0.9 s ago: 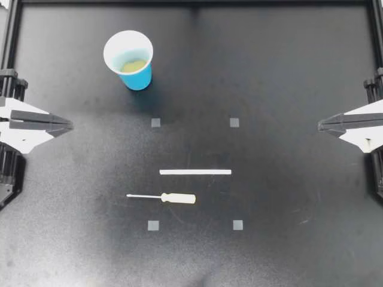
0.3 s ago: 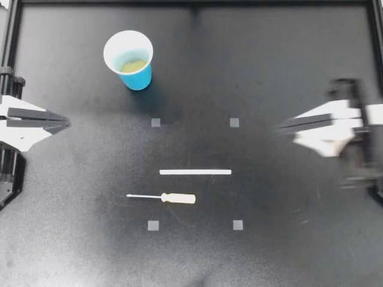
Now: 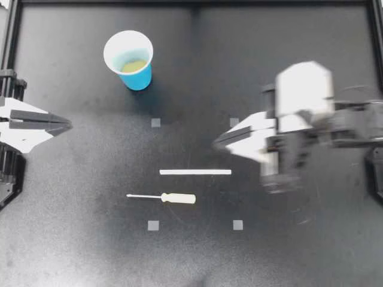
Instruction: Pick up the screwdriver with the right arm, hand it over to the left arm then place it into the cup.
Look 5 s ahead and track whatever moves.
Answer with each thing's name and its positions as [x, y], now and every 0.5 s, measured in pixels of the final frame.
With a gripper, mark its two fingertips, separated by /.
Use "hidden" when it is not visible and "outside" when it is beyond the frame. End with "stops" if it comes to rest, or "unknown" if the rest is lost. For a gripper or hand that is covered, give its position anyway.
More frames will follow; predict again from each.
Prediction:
yellow-handled screwdriver: [168, 197] [168, 197] [168, 197] [168, 197] [168, 197] [168, 198] [165, 183] [159, 159] [146, 144] [138, 135] [137, 132]
robot's left gripper: [61, 125]/[60, 129] [62, 126]/[61, 130] [62, 129]/[62, 133] [62, 129]/[62, 133] [62, 129]/[62, 133] [62, 129]/[62, 133] [64, 129]/[64, 133] [78, 113]/[75, 155] [101, 110]/[98, 151] [127, 111]/[125, 151] [127, 129]/[127, 131]
robot's right gripper: [220, 143]/[220, 141] [175, 185]/[178, 153] [168, 202]/[169, 171] [168, 209]/[168, 180] [169, 208]/[169, 183] [170, 199]/[170, 194] [168, 198]/[168, 192] [173, 168]/[173, 162] [156, 146]/[156, 140] [149, 141]/[150, 134] [149, 140]/[149, 133]

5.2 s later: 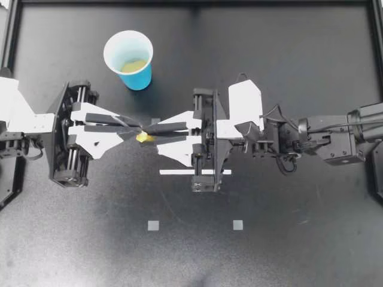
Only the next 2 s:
yellow-handled screwdriver: [138, 133] [138, 136] [133, 94] [124, 43] [125, 36]
robot's left gripper: [127, 129]/[127, 131] [127, 131]/[127, 133] [127, 87]/[128, 89] [109, 28]/[110, 30] unknown
robot's right gripper: [149, 140]/[149, 133] [153, 156]/[156, 115] [200, 157]/[199, 114] [208, 160]/[207, 117] unknown

